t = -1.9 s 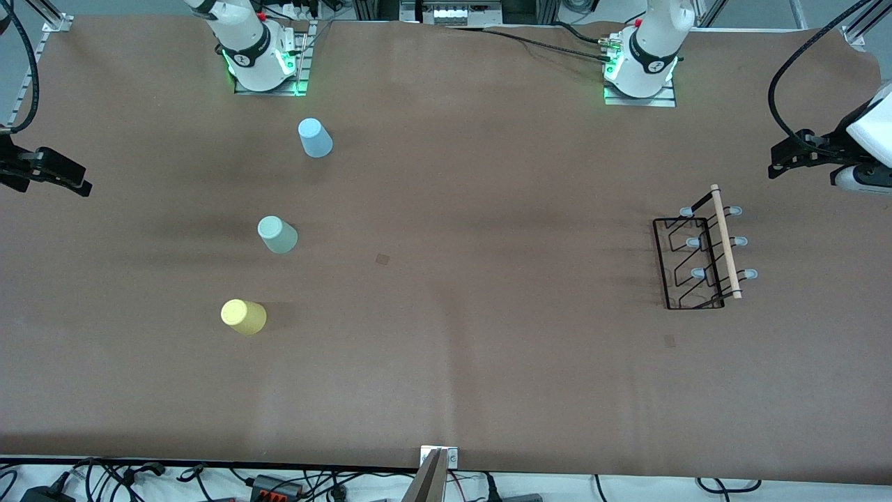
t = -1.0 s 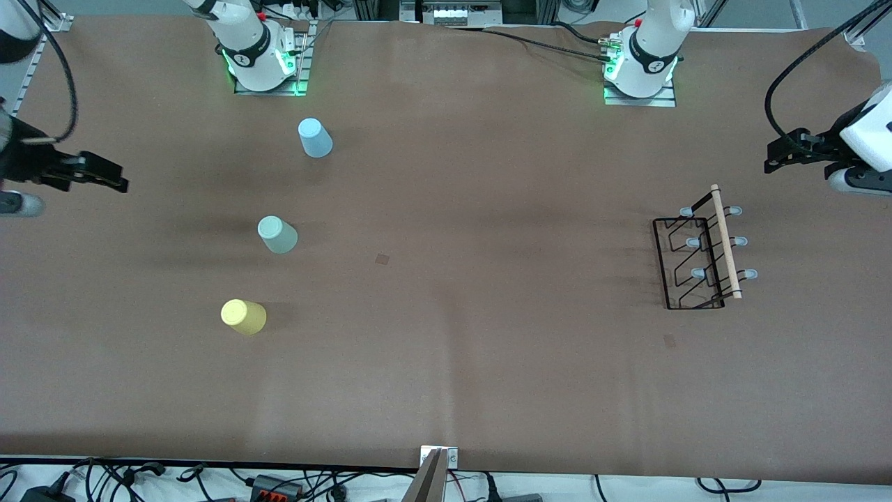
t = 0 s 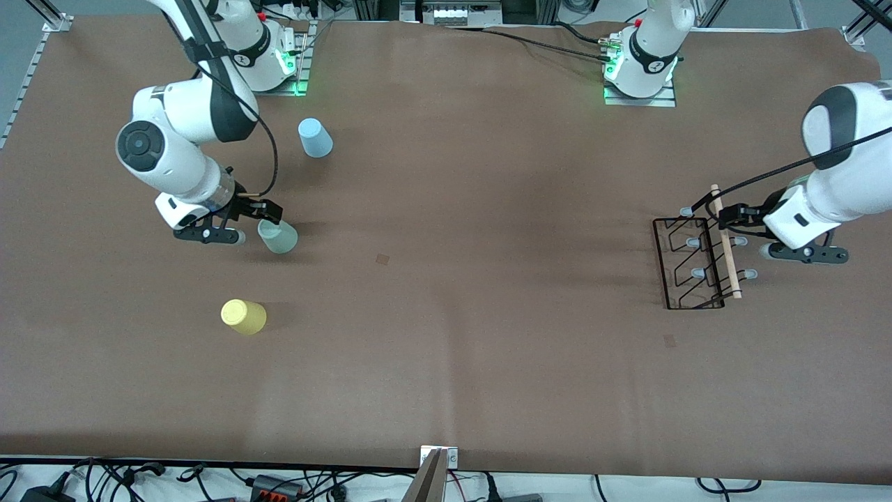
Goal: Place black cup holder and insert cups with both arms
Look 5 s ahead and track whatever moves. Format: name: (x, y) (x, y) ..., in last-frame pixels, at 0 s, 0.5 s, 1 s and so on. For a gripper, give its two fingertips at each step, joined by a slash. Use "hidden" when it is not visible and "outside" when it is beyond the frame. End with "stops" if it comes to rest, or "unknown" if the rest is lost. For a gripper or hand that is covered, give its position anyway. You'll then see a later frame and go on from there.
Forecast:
black wire cup holder with wooden handle: (701, 255) (701, 255) (701, 255) (699, 256) (696, 245) (614, 232) (535, 232) (462, 235) (446, 236) stops
pale green cup: (277, 234) (277, 234) (277, 235) (277, 237) (277, 237) (277, 237) (277, 237) (277, 237) (276, 240) (269, 231) (341, 188)
robot's left gripper: (722, 226)/(765, 229) (708, 228)/(739, 230) (708, 229)/(730, 231) (713, 230)/(721, 231) (717, 219)/(725, 220) (628, 205)/(636, 207) (506, 209)/(513, 210) (448, 208)/(455, 208) (440, 214)/(458, 216) (455, 211)/(499, 215) (574, 218)/(623, 226)
robot's right gripper: (237, 218)/(275, 221) (243, 224)/(280, 228) (249, 235)/(285, 239) (251, 231)/(286, 234) (253, 229)/(288, 232) (252, 230)/(286, 233) (251, 231)/(283, 234) (255, 232)/(285, 233) (258, 234)/(283, 235) (243, 229)/(271, 230) (318, 179)/(346, 187)

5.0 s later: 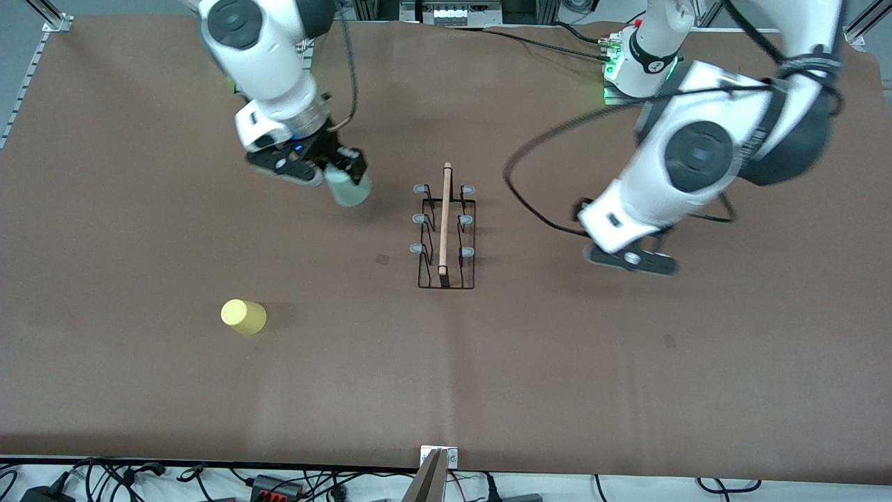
pale green cup: (347, 184) (413, 170) (418, 183) (422, 189) (422, 195) stops
robot's left gripper: (585, 222)/(634, 230) (698, 250)/(751, 254) (702, 245)/(750, 252) (682, 174)/(731, 192) (735, 163)/(790, 175) (756, 159)/(812, 167) (752, 158)/(809, 167) (755, 165)/(813, 174) (762, 174)/(822, 182) (766, 170)/(826, 178) (768, 165)/(828, 174)
robot's right gripper: (326, 175)/(354, 183) (398, 158)/(424, 168) (402, 172)/(427, 182) (406, 176)/(432, 186) (371, 191)/(408, 203) (240, 247)/(281, 247) (212, 293)/(253, 287) (217, 315)/(257, 308) (223, 317)/(262, 310) stops

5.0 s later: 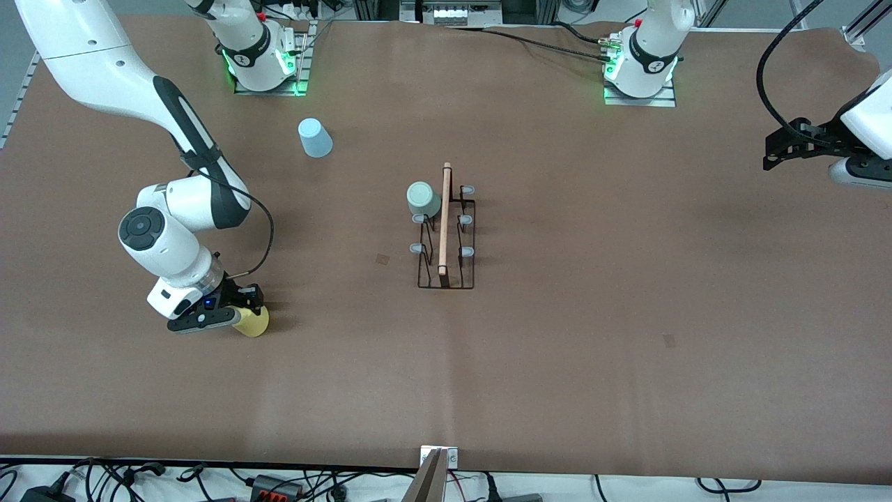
yellow cup: (248, 319) (309, 280) (362, 250) (385, 253) (408, 255) (422, 256) stops
robot's right gripper: (229, 318)/(256, 313) (232, 305)/(262, 302) (364, 229)/(392, 233) (394, 229)/(422, 234) (400, 240)/(428, 245) (348, 245)/(389, 253) (129, 214)/(182, 219) (15, 180)/(73, 190) (42, 185)/(96, 193) (44, 178)/(99, 185) (46, 180)/(100, 187)

